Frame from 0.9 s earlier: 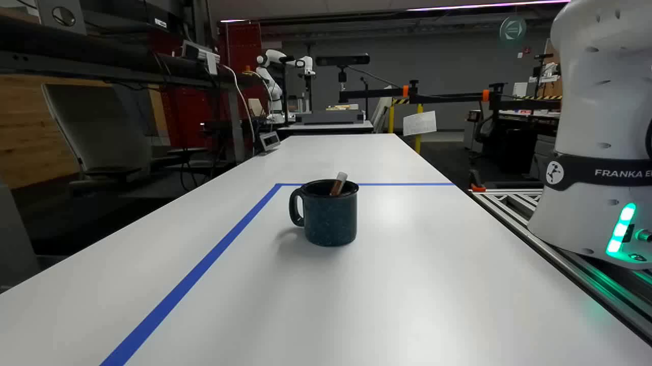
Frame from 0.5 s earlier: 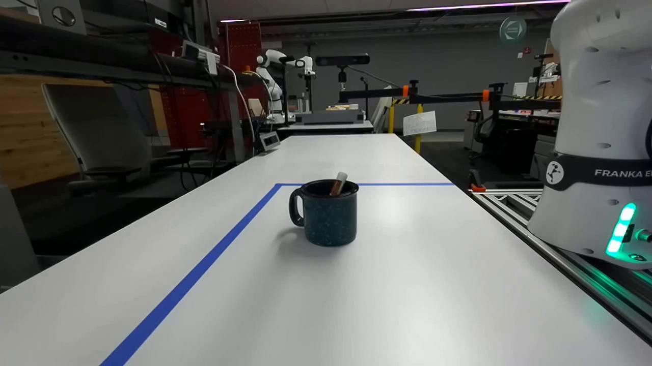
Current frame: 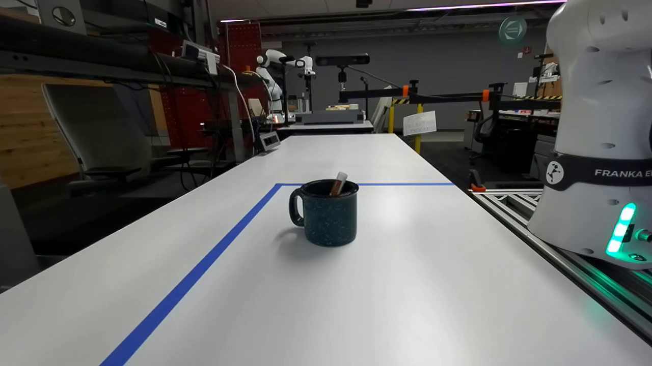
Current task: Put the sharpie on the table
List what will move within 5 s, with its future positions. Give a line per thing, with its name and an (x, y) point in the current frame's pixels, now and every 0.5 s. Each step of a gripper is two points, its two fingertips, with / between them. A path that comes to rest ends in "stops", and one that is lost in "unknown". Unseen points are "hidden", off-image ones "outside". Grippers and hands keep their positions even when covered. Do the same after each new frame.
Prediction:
gripper: (362, 8)/(365, 7) (329, 47)/(346, 50) (322, 78)/(351, 82) (325, 100)/(360, 104) (326, 120)/(363, 124) (325, 131)/(363, 136) (327, 139)/(365, 144) (319, 158)/(356, 163) (321, 174)/(341, 178) (323, 183)/(338, 186) (328, 191)/(343, 194)

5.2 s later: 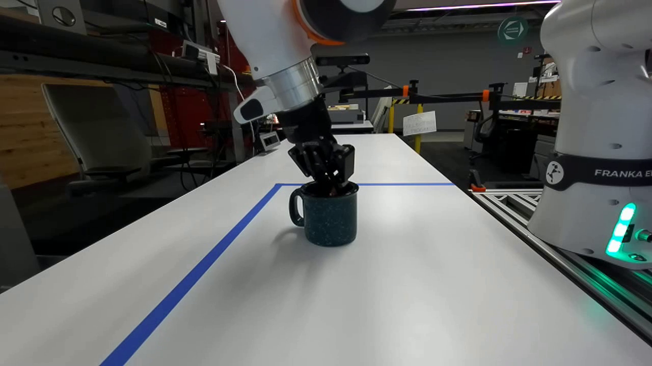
brown and white sharpie marker: (330, 201) hidden (328, 183) (322, 160) (314, 156) (312, 186) (308, 206) (306, 211) stops
gripper: (330, 193)/(344, 196) (331, 197)/(338, 199) (330, 178)/(337, 179) (331, 142)/(337, 143) (318, 153)/(320, 156) (317, 185)/(318, 188) (314, 205)/(315, 209) (308, 204)/(309, 207) (315, 205)/(318, 214) (321, 174)/(328, 179) (335, 140)/(335, 142)

